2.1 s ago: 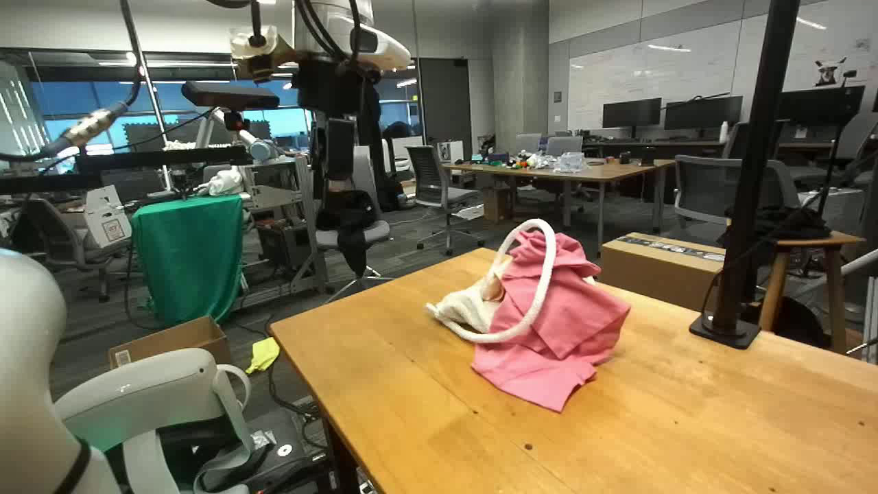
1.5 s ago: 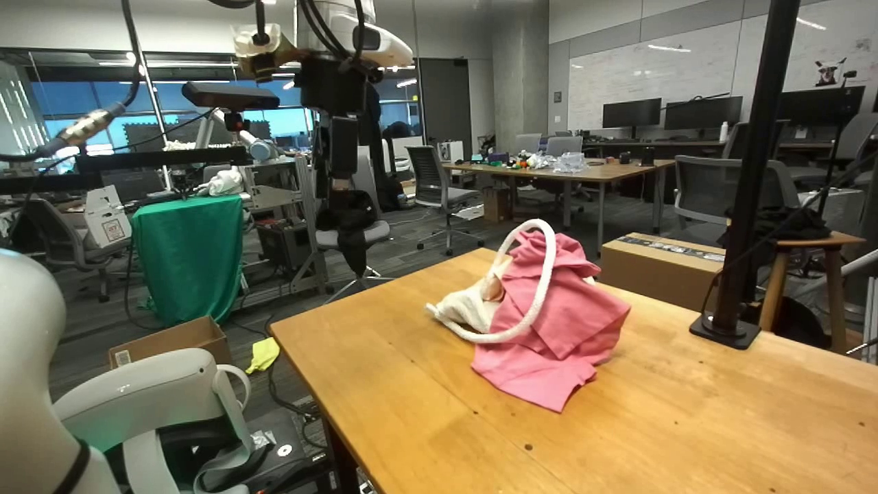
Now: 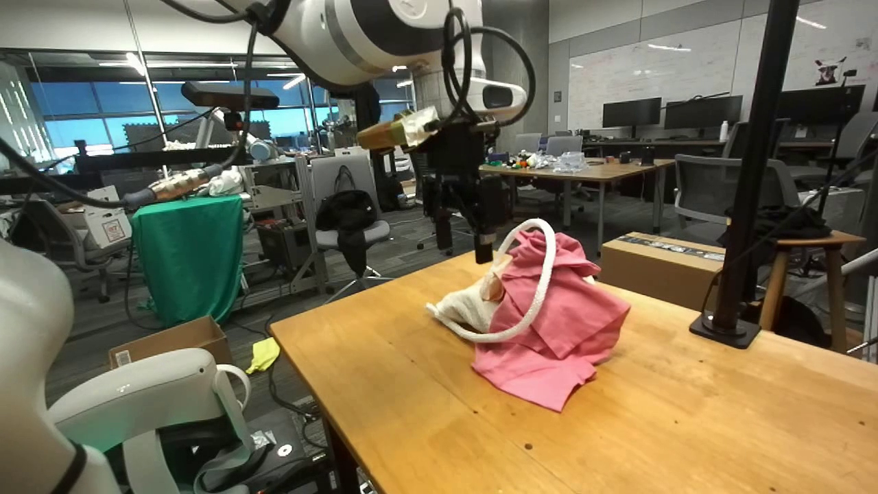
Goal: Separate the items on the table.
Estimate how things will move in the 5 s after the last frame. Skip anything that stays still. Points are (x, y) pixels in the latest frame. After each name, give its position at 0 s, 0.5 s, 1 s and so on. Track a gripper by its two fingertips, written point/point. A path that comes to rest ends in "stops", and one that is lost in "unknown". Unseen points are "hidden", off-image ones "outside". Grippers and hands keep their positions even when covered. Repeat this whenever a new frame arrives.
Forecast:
white rope: (513, 285) (513, 285) (513, 285) (512, 291) (512, 295) (516, 298) (523, 297) (531, 285) (543, 266) (579, 201) (630, 174)
gripper: (485, 260)/(447, 248) (514, 298)/(472, 282) (553, 302)/(506, 289) (582, 320)/(533, 306) (596, 332)/(545, 316) (593, 334)/(554, 322) (580, 329)/(570, 326) (582, 314)/(576, 313) (608, 249)/(602, 249) (639, 138)/(633, 141) (671, 70)/(664, 75)

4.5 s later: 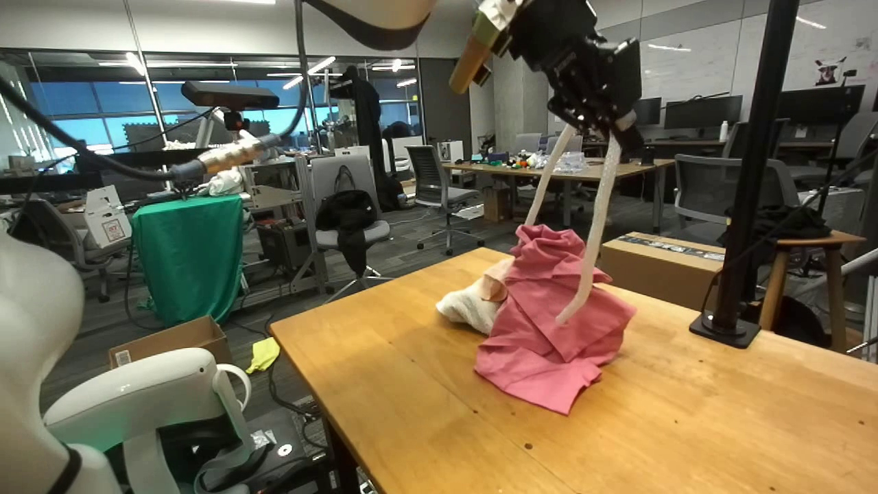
white rope: (576, 203) (627, 176) (677, 149) (724, 123) hidden hidden hidden hidden hidden hidden hidden
gripper: (638, 146)/(631, 148) (667, 71)/(660, 76) (740, 65)/(731, 69) (867, 13)/(853, 16) outside outside outside outside (759, 91)/(728, 88) (528, 180)/(517, 169) (474, 231)/(454, 214)

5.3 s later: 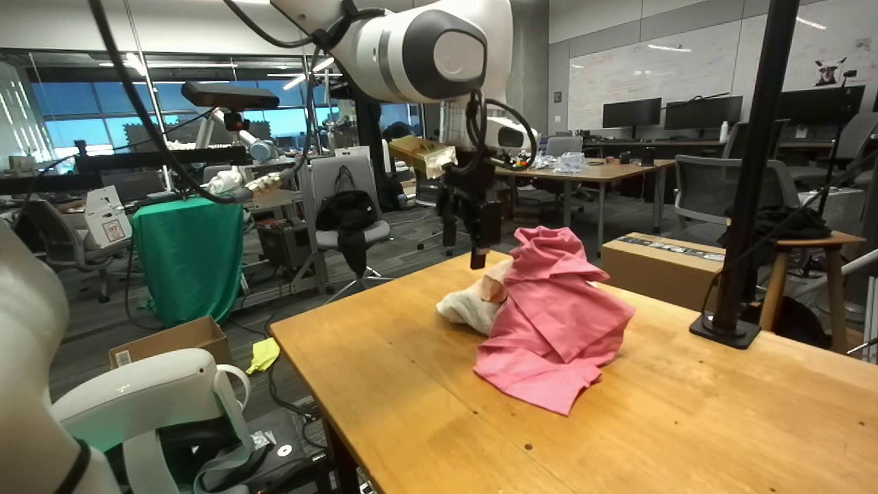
gripper: (478, 266)/(450, 246) (505, 292)/(468, 273) (521, 298)/(482, 280) (524, 318)/(484, 296) (499, 342)/(458, 315) (484, 357)/(439, 331) (507, 364)/(456, 344) (521, 369)/(469, 353) (536, 370)/(484, 359) (548, 372)/(495, 361) (536, 378)/(509, 371)

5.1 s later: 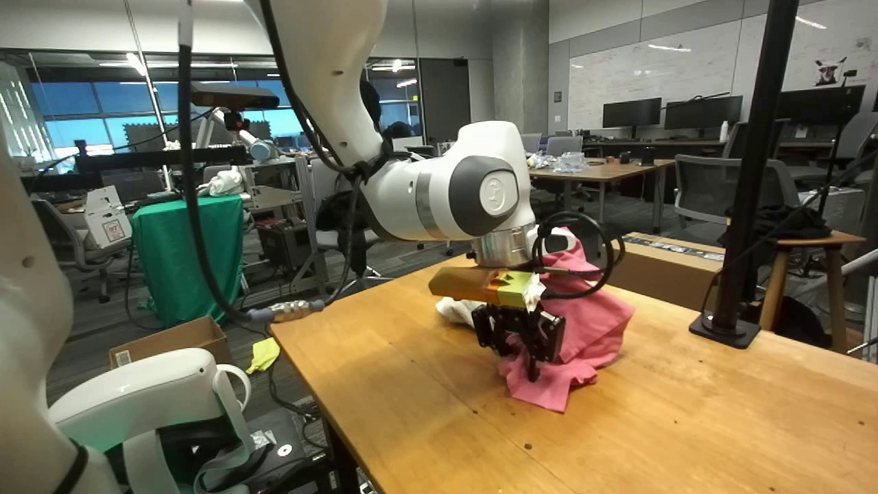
pink shirt: (558, 322) (561, 317) (568, 284) (562, 235) (560, 196) (556, 212) (589, 196) (661, 189) (734, 182) (804, 177) (830, 206)
gripper: (535, 377)/(513, 372) (530, 361)/(526, 360) (544, 288)/(540, 288) (544, 204)/(541, 205) (539, 128)/(536, 129) (547, 71)/(544, 73) (577, 46)/(573, 48) (699, 9)/(694, 11) outside outside/(875, 15) outside

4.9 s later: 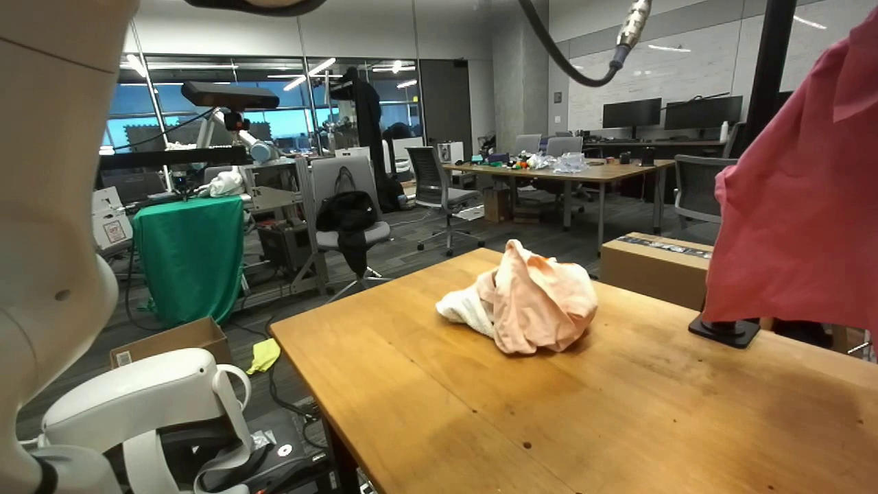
pink shirt: (827, 200) (845, 243) (848, 281) (839, 316) (831, 347) (830, 355) (827, 392) (815, 399) stops
gripper: outside outside outside (870, 235)/(866, 233) (847, 286)/(842, 283) (849, 286)/(815, 265) (827, 205)/(757, 186) (701, 172)/(645, 161) (552, 239)/(515, 221) (466, 282)/(435, 264) (484, 262)/(448, 253)

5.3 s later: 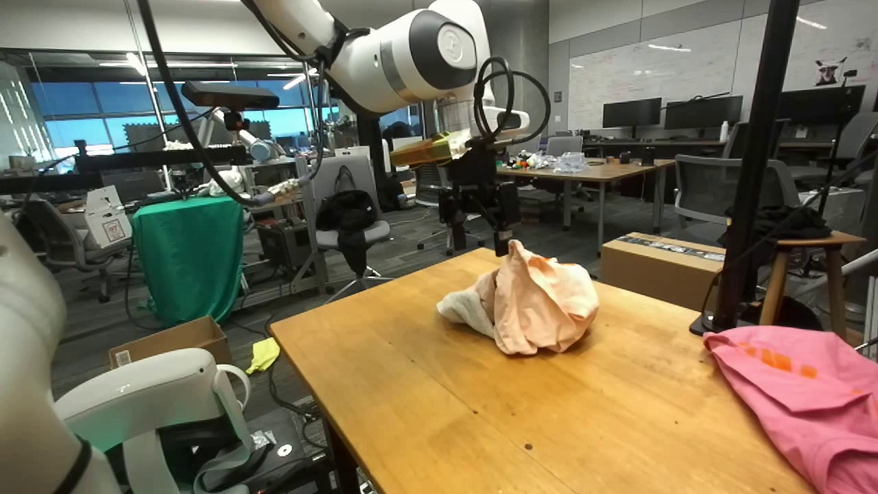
peach shirt: (539, 301) (539, 301) (539, 301) (539, 301) (539, 303) (537, 296) (523, 274) (495, 245) (465, 216) (435, 187) (409, 162)
gripper: (502, 254)/(463, 249) (527, 248)/(487, 249) (545, 255)/(505, 259) (550, 262)/(511, 266) (542, 270)/(522, 271) (538, 264)/(535, 264) (535, 218)/(532, 219) (507, 162)/(504, 163) (469, 114)/(467, 116) (435, 74)/(433, 76) (408, 46)/(406, 49)

